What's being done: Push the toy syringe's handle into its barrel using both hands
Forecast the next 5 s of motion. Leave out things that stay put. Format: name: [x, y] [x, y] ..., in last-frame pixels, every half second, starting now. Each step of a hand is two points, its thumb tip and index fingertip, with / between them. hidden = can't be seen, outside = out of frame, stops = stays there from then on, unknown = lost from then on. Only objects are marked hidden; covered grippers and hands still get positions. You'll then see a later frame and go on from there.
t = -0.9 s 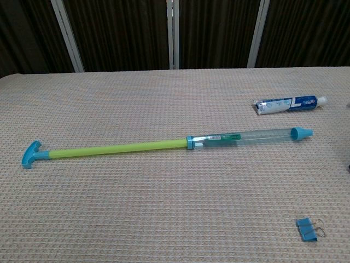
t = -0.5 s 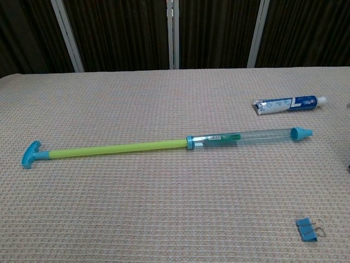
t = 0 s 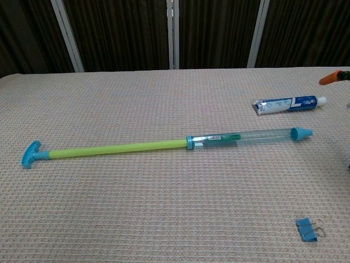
left robot hand: outside outside outside outside outside outside [40, 153]/[52, 137] [40, 155]/[48, 144] [41, 158]/[49, 148] [42, 156]/[48, 146] [53, 152]/[58, 142]
right robot hand: [349, 131]/[320, 83] [294, 142]/[274, 113] [277, 145]/[264, 123] [269, 144]/[260, 128] [268, 144]/[262, 131] [270, 144]/[266, 131] [271, 145]/[267, 133] [270, 145]/[266, 133] [270, 144]/[266, 132] [269, 145]/[265, 133] [262, 146]/[258, 133]

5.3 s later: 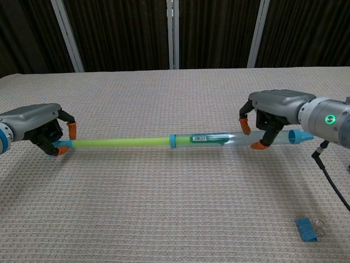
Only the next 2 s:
green and blue toy syringe: [183, 141] [186, 140] [184, 142] [175, 145] [175, 145]
left robot hand: [68, 148]/[73, 139] [92, 148]/[96, 138] [100, 149]/[107, 131] [90, 153]/[104, 101] outside
right robot hand: [251, 147]/[247, 134] [234, 147]/[230, 133] [225, 150]/[218, 128] [250, 143]/[224, 88] [328, 99]/[300, 27]

